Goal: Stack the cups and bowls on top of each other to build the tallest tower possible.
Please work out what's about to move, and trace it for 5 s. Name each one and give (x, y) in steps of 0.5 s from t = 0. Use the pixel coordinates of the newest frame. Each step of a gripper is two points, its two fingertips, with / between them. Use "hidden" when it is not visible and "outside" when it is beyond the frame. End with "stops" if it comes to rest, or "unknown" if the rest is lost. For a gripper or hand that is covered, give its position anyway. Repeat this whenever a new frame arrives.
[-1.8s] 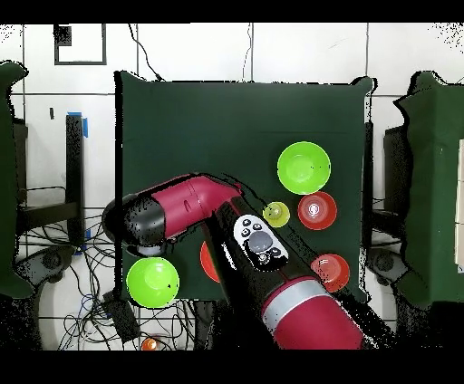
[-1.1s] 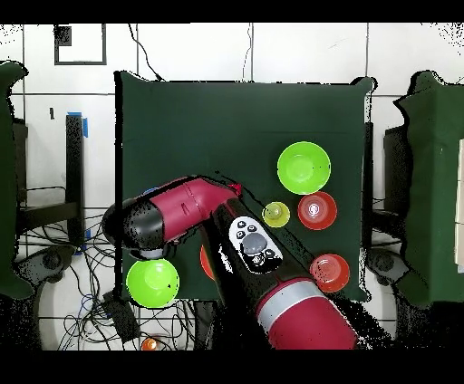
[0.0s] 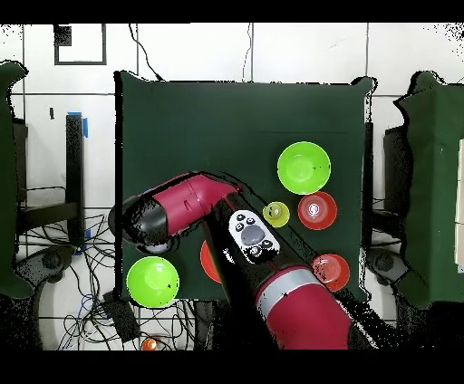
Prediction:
gripper: (169, 227)/(169, 227) (167, 226)/(167, 226) (164, 224)/(178, 224) (165, 223)/(180, 223) (165, 220)/(180, 220) (166, 214)/(181, 215) (167, 207)/(183, 210) (178, 203)/(194, 206) (215, 200)/(231, 203) (236, 193)/(252, 195) (227, 179)/(242, 180)

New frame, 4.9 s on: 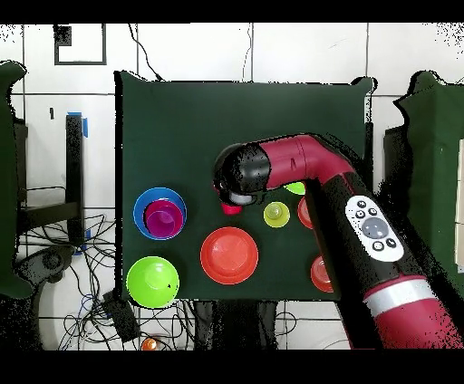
gripper: (229, 180)/(244, 182) (226, 170)/(240, 172) (243, 162)/(258, 162) (257, 152)/(272, 150) (263, 154)/(279, 153) (283, 168)/(298, 168) (301, 172)/(316, 173) (300, 179)/(315, 180) (291, 187)/(305, 187) (291, 192)/(304, 191) (293, 196)/(307, 194)

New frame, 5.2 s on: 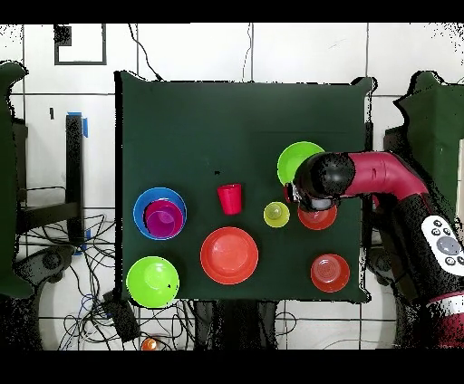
green bowl: (304, 168) (304, 168) (304, 168) (303, 168) (301, 167) (306, 169) (323, 181) (320, 175) (288, 170) (236, 167) hidden
small red bowl: (317, 211) (317, 211) (317, 211) (317, 211) (317, 211) (316, 215) (315, 231) stops
gripper: (294, 196)/(308, 195) (291, 193)/(305, 191) (284, 192)/(297, 190) (277, 192)/(290, 189) (281, 192)/(294, 188) (290, 185)/(300, 183) (297, 177)/(297, 177) (297, 174)/(297, 174) (282, 159)/(282, 159) (246, 150)/(246, 150) (233, 145)/(233, 145)

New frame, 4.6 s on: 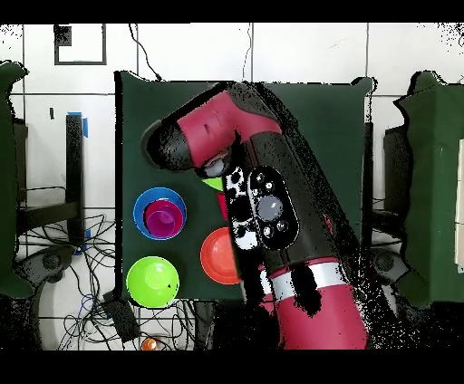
green bowl: (225, 166) hidden hidden hidden hidden hidden (221, 144) stops
red cup: (228, 205) hidden hidden (217, 207) (213, 208) stops
gripper: (236, 147)/(236, 147) (232, 146)/(232, 146) (220, 155)/(237, 151) (222, 151)/(239, 150) (210, 150)/(226, 149) (205, 152)/(220, 151) (215, 157)/(229, 156) (225, 153)/(240, 152) (247, 136)/(261, 136) (260, 128)/(274, 129) (262, 141)/(276, 142)

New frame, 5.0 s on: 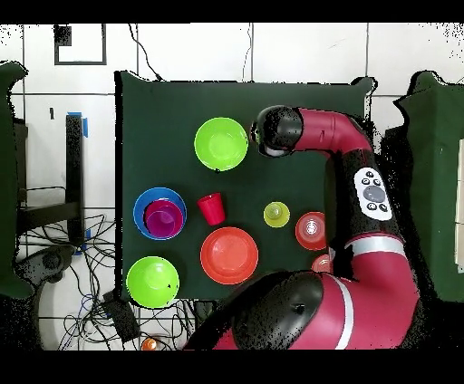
gripper: (263, 133)/(277, 134) (257, 154)/(271, 155) (250, 164)/(264, 164) (246, 162)/(260, 162) (243, 162)/(257, 161) (245, 153)/(259, 153) (247, 145)/(261, 145) (244, 149)/(257, 149) (239, 160)/(252, 160) (238, 157)/(251, 157) (240, 150)/(242, 150)

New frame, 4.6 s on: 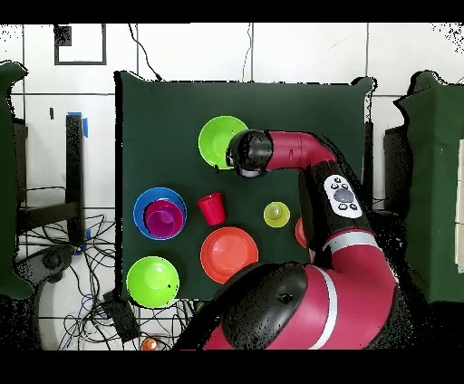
green bowl: (225, 143) (221, 145) (218, 150) (220, 160) (219, 161) (206, 171) (182, 198) (158, 235) (133, 269) (127, 290) (126, 304)
gripper: (238, 157)/(250, 157) (240, 151)/(242, 151) (241, 150)/(242, 150) (246, 160)/(246, 160) (248, 160)/(248, 160) (236, 172)/(236, 172) (210, 200)/(210, 200) (187, 233)/(187, 233) (162, 257)/(162, 257) (155, 276)/(155, 276) (158, 287)/(158, 287)

